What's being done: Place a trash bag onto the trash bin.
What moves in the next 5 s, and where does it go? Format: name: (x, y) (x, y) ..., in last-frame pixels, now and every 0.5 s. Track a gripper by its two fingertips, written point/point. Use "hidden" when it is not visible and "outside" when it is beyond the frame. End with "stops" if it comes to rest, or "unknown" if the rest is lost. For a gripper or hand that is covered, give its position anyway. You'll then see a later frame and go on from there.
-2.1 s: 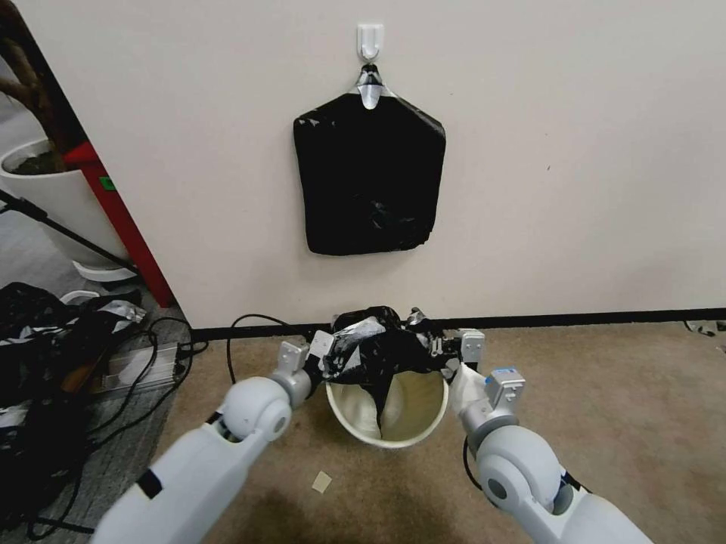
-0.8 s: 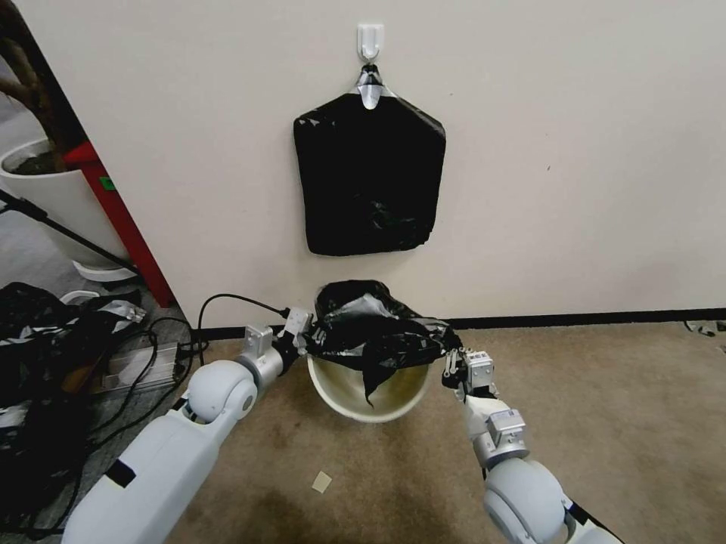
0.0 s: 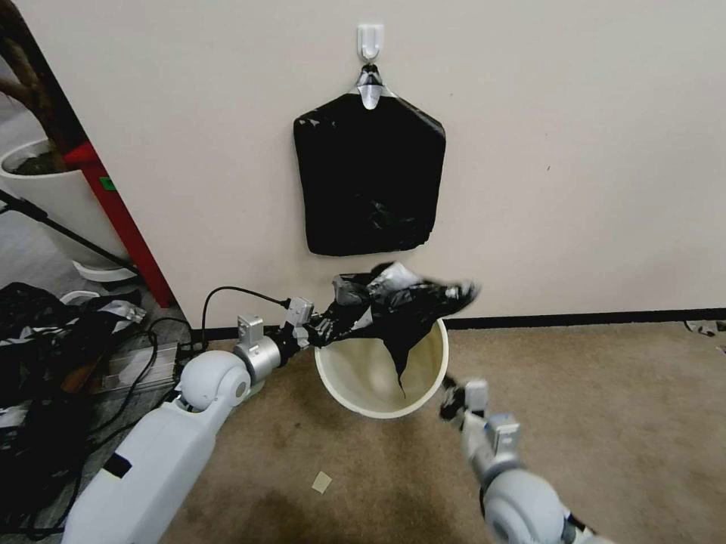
black trash bag: (387, 311) (388, 319) (380, 322) (386, 329) (400, 344) (407, 359) (413, 374) (413, 364) (406, 359) (401, 357) (396, 352)
white trash bin: (381, 356) (375, 348) (367, 343) (378, 351) (392, 367) (392, 381) (389, 393) (386, 387) (383, 379) (380, 375) (377, 369)
robot's left gripper: (345, 310)/(346, 311) (338, 302)/(339, 302) (334, 298)/(335, 299) (346, 298)/(347, 299) (367, 306)/(368, 307) (371, 319)/(373, 320) (372, 329)/(372, 331) (370, 318)/(371, 320) (368, 305)/(369, 306) (360, 309)/(361, 311) (352, 312)/(353, 313)
robot's right gripper: (440, 375)/(440, 375) (449, 347)/(439, 350) (474, 336)/(430, 352) (460, 323)/(404, 350) (431, 312)/(396, 346) (408, 313)/(395, 326) (429, 297)/(429, 297) (452, 317)/(451, 317) (440, 330)/(435, 334) (450, 325)/(429, 348) (473, 327)/(440, 339)

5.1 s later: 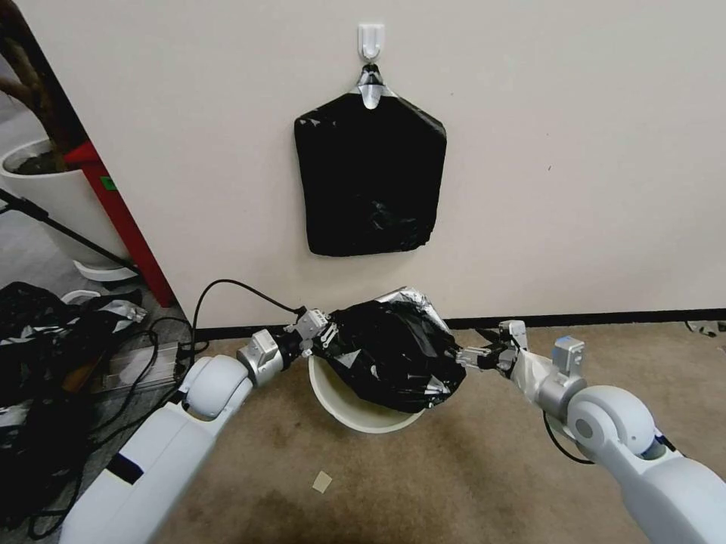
black trash bag: (395, 351) (390, 335) (394, 331) (392, 327) (388, 323) (394, 321) (399, 319) (396, 318) (388, 317) (396, 333) (411, 354)
white trash bin: (377, 368) (378, 356) (378, 354) (379, 347) (383, 337) (390, 331) (398, 326) (396, 323) (388, 322) (395, 337) (410, 359)
robot's left gripper: (351, 311)/(352, 312) (347, 303)/(348, 304) (349, 304)/(350, 305) (344, 298)/(345, 299) (339, 285)/(340, 285) (347, 285)/(348, 286) (353, 297)/(354, 297) (352, 299)/(353, 299) (339, 301)/(340, 301) (350, 319)/(351, 319) (359, 331)/(360, 331)
robot's right gripper: (479, 330)/(443, 338) (442, 338)/(397, 352) (440, 343)/(407, 359) (425, 352)/(415, 358) (396, 401)/(395, 401) (389, 403)/(389, 404) (419, 381)/(418, 381) (428, 371)/(427, 376) (428, 401)/(418, 433) (402, 316)/(372, 341) (424, 323)/(417, 322)

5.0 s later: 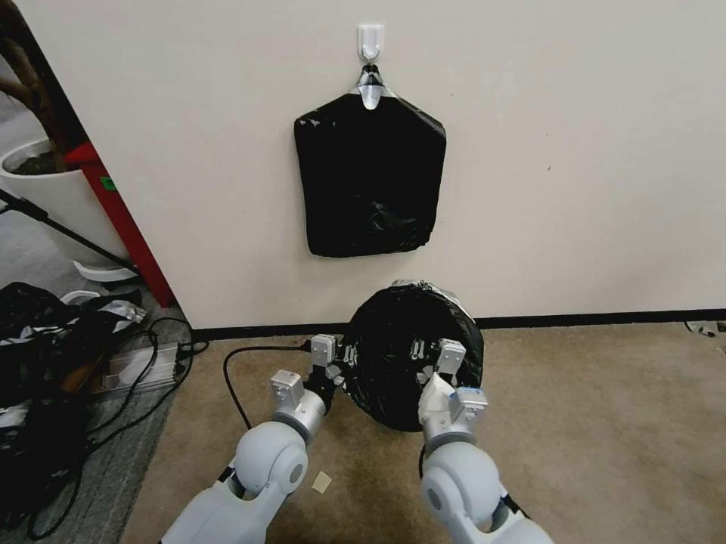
robot's right gripper: (423, 324)/(417, 323) (433, 347)/(433, 347) (434, 335)/(434, 335) (415, 341)/(415, 341) (450, 333)/(449, 333) (422, 346)/(422, 346) (421, 365)/(420, 365) (424, 362)/(423, 362) (431, 367)/(406, 366) (391, 329)/(373, 324) (398, 339)/(398, 338)

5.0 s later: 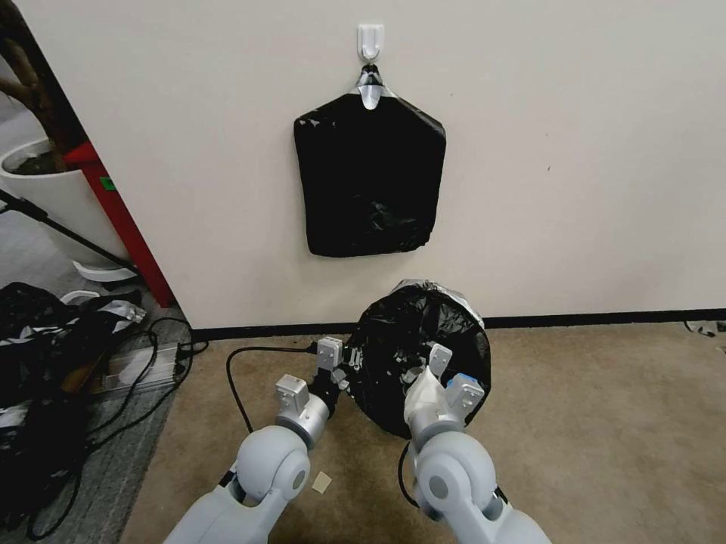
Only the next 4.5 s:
black trash bag: (417, 360) (425, 360) (434, 366) (438, 373) (435, 375) (415, 376) (393, 392) (385, 397) stops
white trash bin: (416, 365) (423, 365) (432, 370) (435, 378) (432, 378) (413, 381) (393, 397) (385, 403) stops
robot's left gripper: (365, 332)/(367, 332) (370, 332)/(372, 332) (377, 332)/(378, 332) (385, 334)/(386, 334) (381, 333)/(382, 333) (362, 342)/(363, 342) (339, 379)/(340, 379) (333, 388)/(344, 387) (297, 339)/(333, 338) (249, 267)/(302, 271)
robot's right gripper: (397, 339)/(397, 338) (420, 347)/(420, 347) (441, 356)/(441, 356) (448, 360)/(447, 360) (457, 359)/(454, 359) (442, 355)/(410, 357) (495, 267)/(427, 279) (504, 267)/(437, 273) (525, 280)/(465, 274) (571, 313)/(510, 306)

